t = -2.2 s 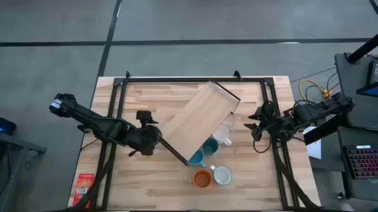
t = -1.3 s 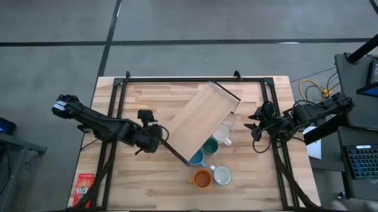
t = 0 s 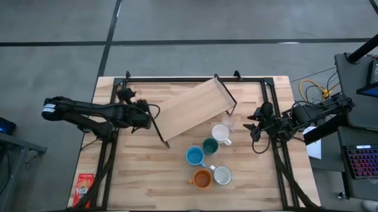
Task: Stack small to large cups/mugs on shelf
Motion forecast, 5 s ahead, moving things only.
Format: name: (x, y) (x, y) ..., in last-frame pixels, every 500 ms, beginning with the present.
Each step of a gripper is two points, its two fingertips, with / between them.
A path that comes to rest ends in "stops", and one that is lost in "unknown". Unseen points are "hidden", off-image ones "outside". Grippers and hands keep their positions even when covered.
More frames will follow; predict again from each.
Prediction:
clear glass mug: (228, 124) (228, 124) (228, 124) (228, 124) (228, 124) (228, 124) (228, 123) (226, 128) (224, 113) (223, 98) (219, 85)
white mug: (221, 134) (221, 134) (221, 134) (221, 134) (221, 134) (221, 134) (220, 135) (218, 143) stops
dark green cup: (210, 147) (210, 147) (210, 147) (210, 147) (210, 147) (210, 147) (210, 147) (213, 158) stops
robot's left gripper: (136, 92)/(142, 103) (122, 113)/(130, 123) (124, 125)/(131, 135) stops
robot's right gripper: (243, 124)/(247, 118) (244, 124)/(250, 119) (238, 126)/(243, 121) (233, 132)/(238, 126) (233, 132)/(238, 126) (233, 131)/(237, 126) (235, 129)/(235, 129) (234, 133)/(234, 133) (241, 125)/(241, 125) (239, 104)/(239, 104) (223, 84)/(223, 84)

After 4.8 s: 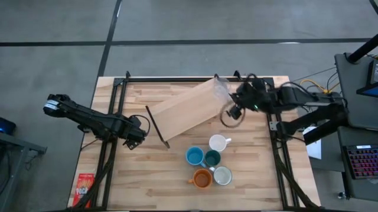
clear glass mug: (222, 90) (215, 78) (213, 78) (211, 82) (212, 83) stops
robot's right gripper: (231, 94)/(231, 94) (220, 75)/(220, 75) (220, 80)/(220, 80) (217, 82)/(217, 82) (218, 80)/(218, 80) (223, 79)/(223, 79) (222, 81)/(222, 81) (223, 82)/(223, 82) (221, 84)/(225, 80) (230, 81)/(235, 77) (245, 108)/(248, 103)

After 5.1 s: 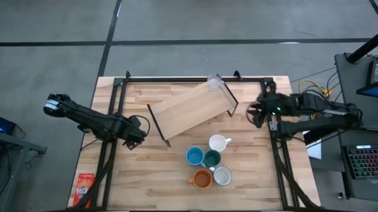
white mug: (219, 144) (219, 144) (219, 144) (219, 144) (219, 144) (218, 144) (217, 145) (215, 142) (215, 132) (214, 117) (208, 97)
robot's right gripper: (248, 111)/(250, 107) (243, 131)/(243, 127) (235, 144)/(235, 140) (233, 141)/(234, 132) (230, 141)/(231, 132) (226, 143)/(228, 136) (223, 145)/(223, 144) (221, 141)/(221, 140) (222, 132)/(222, 131) (225, 112)/(225, 111) (216, 98)/(216, 97)

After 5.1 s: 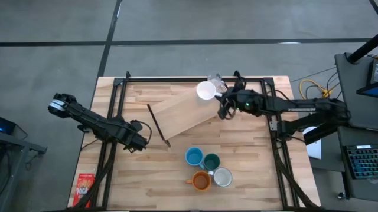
white mug: (207, 93) (196, 92) (200, 91) (202, 89) stops
robot's right gripper: (215, 95)/(215, 95) (205, 94)/(206, 94) (210, 93)/(211, 92) (210, 93)/(210, 92) (211, 92)/(212, 91) (213, 91)/(214, 90) (213, 91)/(214, 90) (212, 91)/(214, 90) (212, 92)/(214, 90) (213, 93)/(216, 90) (220, 90)/(223, 87)

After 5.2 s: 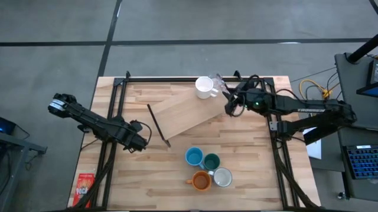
robot's left gripper: (124, 128)/(131, 139) (157, 160)/(155, 173) (166, 173)/(162, 186) (178, 161)/(175, 172) (179, 158)/(179, 158) (184, 156)/(183, 157) (182, 153)/(182, 155) (185, 156)/(184, 160) (186, 164)/(185, 168) (187, 168)/(186, 171) (187, 168)/(185, 171)
robot's right gripper: (222, 92)/(225, 89) (220, 114)/(222, 110) (218, 141)/(218, 136) (215, 161)/(215, 160) (216, 154)/(216, 154) stops

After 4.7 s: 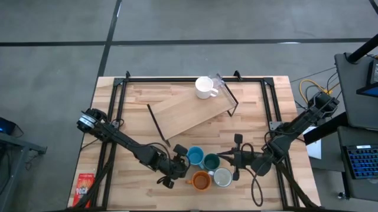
robot's left gripper: (187, 168)/(185, 171) (187, 168)/(185, 171) (188, 164)/(186, 168) (187, 162)/(186, 166) (187, 159)/(186, 163) (188, 154)/(187, 157) (187, 156)/(186, 159) (187, 156)/(186, 159) (184, 164)/(184, 168) (180, 179)/(180, 183) (184, 179)/(184, 183)
robot's right gripper: (217, 154)/(217, 154) (217, 155)/(217, 155) (212, 157)/(212, 151) stops

